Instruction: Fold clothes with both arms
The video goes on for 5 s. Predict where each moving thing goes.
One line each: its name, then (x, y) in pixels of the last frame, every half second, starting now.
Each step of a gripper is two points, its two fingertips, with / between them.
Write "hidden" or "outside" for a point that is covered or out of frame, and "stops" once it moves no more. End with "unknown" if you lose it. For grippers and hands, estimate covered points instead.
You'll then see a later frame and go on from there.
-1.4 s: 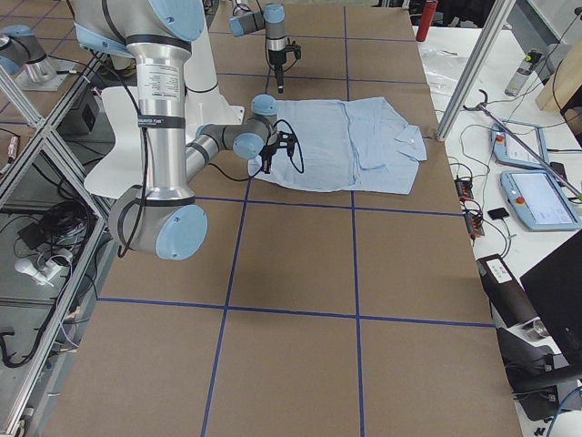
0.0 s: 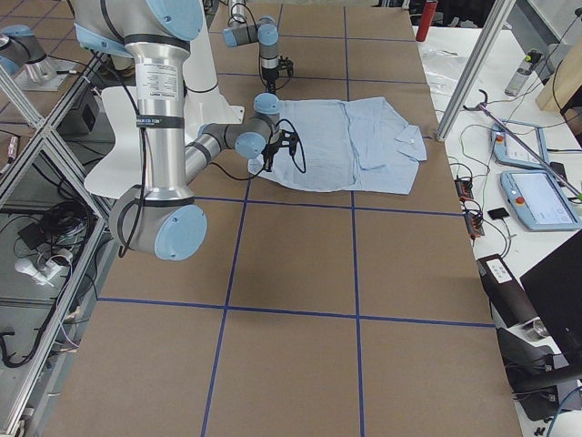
light blue shirt: (338, 146) (338, 146) (338, 146) (339, 146) (340, 145) (342, 145) (349, 143) (357, 142) (364, 141) (372, 142) (375, 143)
robot's left gripper: (272, 98)/(272, 105) (272, 99)/(273, 105) (271, 100)/(271, 106) (271, 101)/(271, 106) (272, 103)/(272, 103) (283, 95)/(283, 95) (305, 83)/(305, 83) (317, 75)/(317, 75) (342, 76)/(342, 76) (368, 75)/(368, 75) (379, 81)/(379, 81)
robot's right gripper: (269, 171)/(269, 171) (270, 171)/(270, 171) (270, 170)/(270, 170) (270, 170)/(270, 170) (271, 169)/(271, 169) (281, 164)/(281, 164) (296, 156)/(296, 156) (318, 149)/(318, 149) (355, 143)/(355, 143) (379, 150)/(379, 150) (395, 156)/(395, 156)

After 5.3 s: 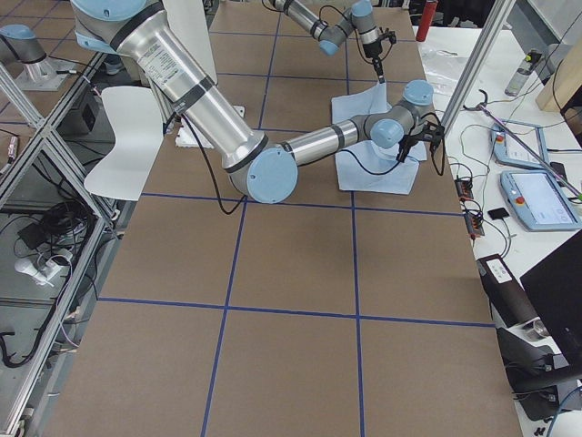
light blue shirt: (376, 144) (377, 144) (377, 145) (377, 146) (377, 146) (377, 146) (377, 146) (377, 146) (377, 146) (377, 146) (361, 153)
robot's right gripper: (402, 161)/(402, 161) (405, 166)/(405, 166) (404, 174)/(404, 174) (404, 174)/(404, 174) (404, 167)/(401, 177) (386, 166)/(380, 184) (362, 175)/(358, 193) (354, 176)/(350, 192) (352, 181)/(349, 195) (351, 188)/(350, 191) (340, 185)/(340, 185)

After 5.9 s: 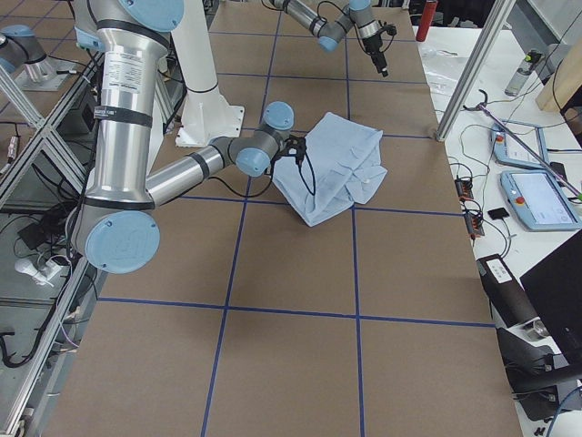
light blue shirt: (331, 168) (301, 169) (273, 170) (273, 170) (273, 170) (273, 170) (273, 170) (273, 170) (273, 170) (273, 169) (287, 162)
robot's left gripper: (380, 73)/(385, 77) (378, 72)/(382, 75) (377, 71)/(381, 74) (360, 79)/(363, 81) (326, 99)/(331, 102) (309, 110)/(315, 115) (307, 115)/(313, 121) (308, 118)/(314, 124) (308, 120)/(313, 125) (308, 123)/(310, 126) (313, 120)/(313, 120)
robot's right gripper: (268, 168)/(268, 169) (213, 147)/(213, 147) (218, 137)/(217, 148) (261, 110)/(261, 133) (288, 103)/(289, 126) (294, 105)/(294, 128) (297, 107)/(297, 130) (299, 108)/(299, 131) (300, 107)/(299, 131) (301, 108)/(300, 131) (303, 111)/(302, 134)

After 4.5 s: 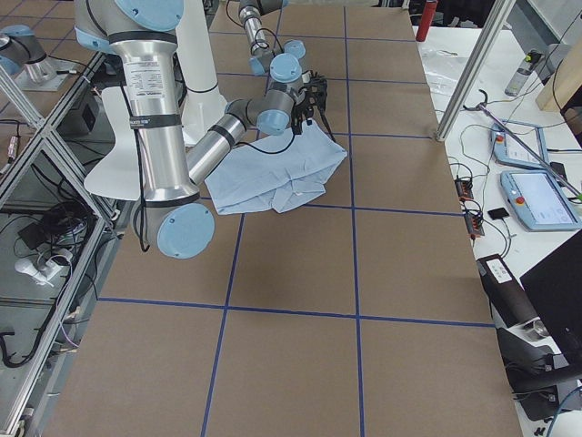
light blue shirt: (273, 169) (288, 161) (303, 153) (316, 147) (323, 144) (328, 143) stops
robot's left gripper: (308, 123)/(310, 125) (313, 120)/(313, 120) (341, 106)/(341, 106) (370, 107)/(370, 107) (387, 107)/(387, 107) (388, 107)/(390, 108) (380, 95)/(387, 99) (358, 76)/(362, 81) (346, 63)/(349, 68) stops
robot's right gripper: (301, 108)/(300, 131) (303, 111)/(302, 134) (305, 112)/(303, 135) (305, 112)/(304, 135) (305, 111)/(303, 134) (305, 113)/(303, 136) (304, 114)/(302, 135) (299, 109)/(298, 126) (293, 125)/(295, 139) (284, 134)/(286, 147) (281, 141)/(283, 153)

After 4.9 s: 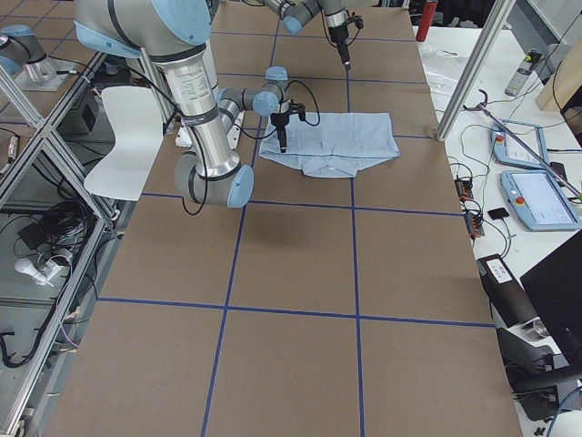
robot's left gripper: (345, 64)/(348, 70) (345, 66)/(348, 72) (344, 67)/(347, 73) (342, 69)/(345, 75) (341, 71)/(344, 77) stops
robot's right gripper: (281, 140)/(283, 152) (280, 144)/(282, 156) (283, 145)/(285, 156) (282, 149)/(285, 159) (282, 156)/(286, 166) (281, 172)/(286, 183) (285, 163)/(290, 174) (301, 141)/(308, 153) (318, 146)/(326, 157) (322, 151)/(331, 161) (327, 156)/(336, 166)

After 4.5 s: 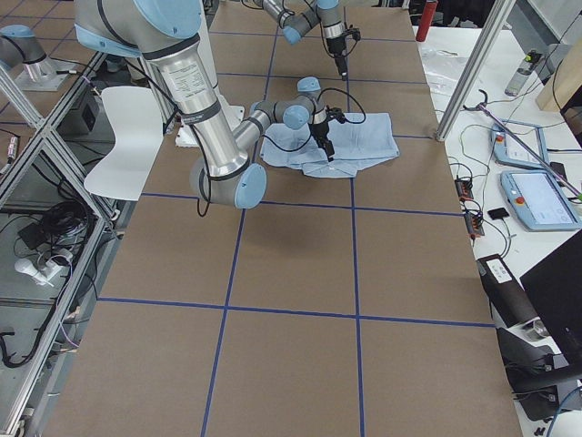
robot's left gripper: (341, 76)/(345, 81) (341, 76)/(344, 81) (339, 77)/(343, 82) (336, 77)/(340, 82) (306, 92)/(312, 96) (279, 108)/(286, 113) (268, 111)/(275, 118) stops
robot's right gripper: (322, 151)/(331, 161) (328, 157)/(337, 167) (343, 177)/(356, 186) (340, 167)/(353, 179) (322, 150)/(331, 167) (314, 143)/(320, 161) (311, 138)/(317, 156) stops

